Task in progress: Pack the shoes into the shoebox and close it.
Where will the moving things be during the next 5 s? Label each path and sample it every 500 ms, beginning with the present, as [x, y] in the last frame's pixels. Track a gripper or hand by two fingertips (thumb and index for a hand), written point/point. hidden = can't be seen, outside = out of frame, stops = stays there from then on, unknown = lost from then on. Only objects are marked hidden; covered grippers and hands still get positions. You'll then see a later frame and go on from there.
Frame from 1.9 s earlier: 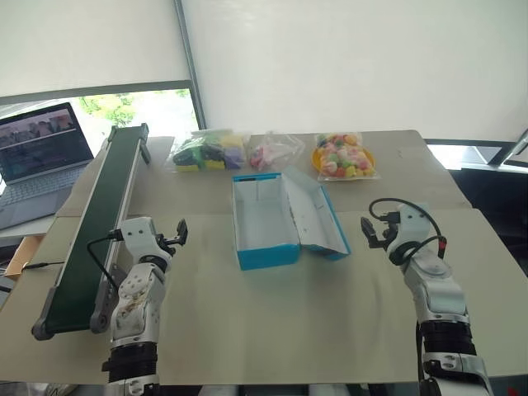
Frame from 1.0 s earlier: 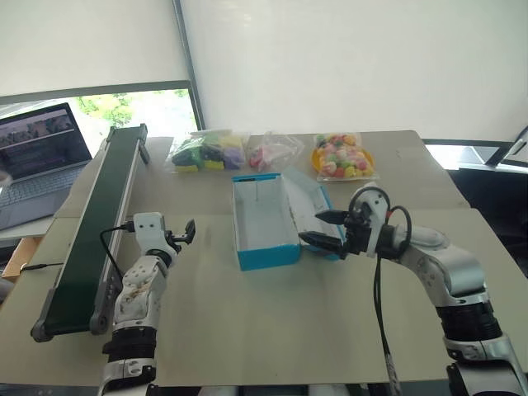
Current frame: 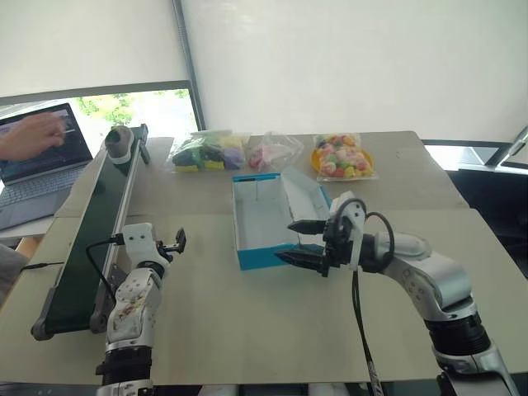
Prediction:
grey shoe with white sole: [120, 144] [108, 165] [101, 190] [90, 219] [97, 197] [154, 172] [229, 172] [244, 174] [248, 167] [263, 148] [260, 194]
left gripper: [182, 229]/[147, 229] [139, 212]/[101, 214] [110, 236]/[71, 235] [106, 244]/[67, 242] [112, 223]/[83, 222] [162, 198]/[144, 198] [232, 198]/[214, 193] [245, 201]/[226, 196] [248, 197]/[227, 192] [250, 205]/[223, 199] [242, 225]/[217, 206]
right gripper: [275, 253]/[288, 227] [276, 254]/[291, 232] [271, 249]/[289, 230] [272, 250]/[290, 231] [273, 236]/[292, 220] [268, 200]/[282, 207] [256, 164]/[266, 187] [248, 166]/[260, 184] [255, 167]/[264, 177] [270, 152]/[276, 163] [269, 190]/[274, 197]
human hand: [63, 142]/[65, 125] [5, 207]/[12, 206] [6, 207]/[17, 204] [4, 206]/[15, 204] [6, 203]/[18, 202] [5, 203]/[15, 202] [4, 206]/[14, 206] outside outside outside outside

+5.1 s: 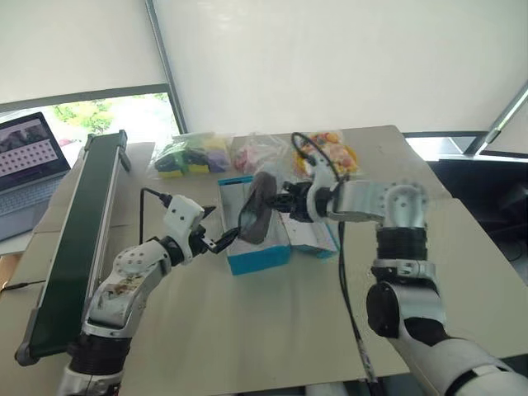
grey shoe with white sole: [258, 206] [267, 216] [259, 226] [253, 231] [257, 232] [258, 233] [257, 232] [257, 233] [257, 233] [262, 231] [257, 233]
grey shoe with white sole: hidden hidden hidden hidden [104, 141] [106, 157] [97, 180] [88, 207] [79, 239] [83, 233] [177, 252]
blue shoebox with hinged lid: [274, 222] [275, 224] [279, 222] [280, 222] [284, 224] [285, 224] [284, 224] [284, 224] [284, 224] [290, 223] [284, 224]
left gripper: [239, 229]/[215, 207] [249, 243]/[224, 219] [243, 249]/[218, 223] [215, 240]/[187, 220] [142, 230]/[102, 232] [134, 235]/[94, 235] [128, 238]/[88, 237] [110, 243]/[70, 243] [101, 252]/[64, 247] [99, 245]/[73, 243] [159, 187]/[143, 191]
right gripper: [268, 200]/[272, 206] [271, 204]/[275, 210] [256, 215]/[271, 202] [242, 175]/[248, 176] [273, 249]/[287, 227] [268, 243]/[288, 217] [266, 253]/[282, 225] [265, 251]/[281, 224] [266, 246]/[285, 221] [266, 231]/[286, 207] [265, 153]/[271, 163]

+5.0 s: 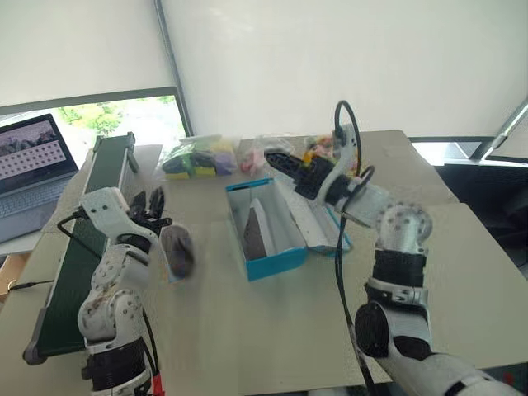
grey shoe with white sole: [257, 233] [256, 233] [255, 232] [254, 232] [254, 232] [252, 232] [252, 232] [253, 232] [253, 232] [247, 233] [238, 233]
grey shoe with white sole: [177, 252] [165, 273] [160, 271] [156, 271] [153, 270] [177, 206] [220, 211] [234, 205] [237, 196] [295, 196] [274, 198]
blue shoebox with hinged lid: [284, 224] [282, 224] [281, 224] [280, 224] [280, 224] [279, 224] [279, 224] [279, 224] [280, 224] [272, 224] [264, 224]
left gripper: [159, 187]/[143, 191] [177, 219]/[162, 221] [169, 251]/[151, 250] [168, 265]/[150, 260] [168, 274]/[151, 267] [194, 212]/[176, 214] [233, 217]/[217, 217] [249, 220]/[230, 217] [255, 224]/[231, 215] [233, 238]/[219, 219] [223, 238]/[211, 216]
right gripper: [265, 153]/[271, 163] [252, 169]/[259, 177] [264, 180]/[271, 189] [269, 179]/[276, 188] [273, 179]/[280, 188] [250, 175]/[267, 189] [232, 192]/[251, 205] [226, 194]/[243, 204] [234, 191]/[246, 199] [292, 191]/[299, 198] [271, 191]/[277, 200]

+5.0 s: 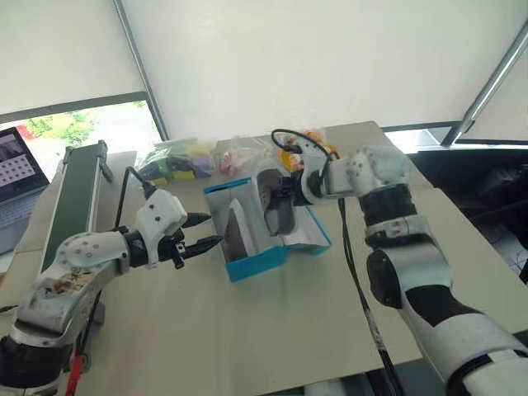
grey shoe with white sole: [238, 233] [242, 233] [242, 233] [239, 234] [245, 236] [253, 235] [244, 234] [248, 235] [245, 234] [245, 235] hidden
grey shoe with white sole: [274, 198] [265, 204] [264, 215] [262, 227] [266, 225] [274, 226] [265, 225] [269, 226] [265, 224] [262, 223] hidden
blue shoebox with hinged lid: [264, 224] [269, 224] [271, 224] [271, 224] [274, 221] [283, 221] [273, 221] [276, 220] [274, 217] [266, 206] [250, 224]
left gripper: [223, 238]/[211, 216] [220, 238]/[207, 220] [220, 240]/[206, 223] [220, 243]/[206, 226] [221, 241]/[205, 224] [228, 233]/[214, 216] [236, 229]/[224, 211] [238, 227]/[226, 209] stops
right gripper: [271, 191]/[277, 200] [261, 193]/[266, 202] [258, 204]/[264, 209] [254, 216]/[263, 210] [250, 193]/[265, 185] [302, 196]/[314, 196] [337, 257]/[346, 263] [332, 243]/[341, 231] [321, 228]/[339, 215] [316, 189]/[337, 183] [257, 196]/[266, 203]

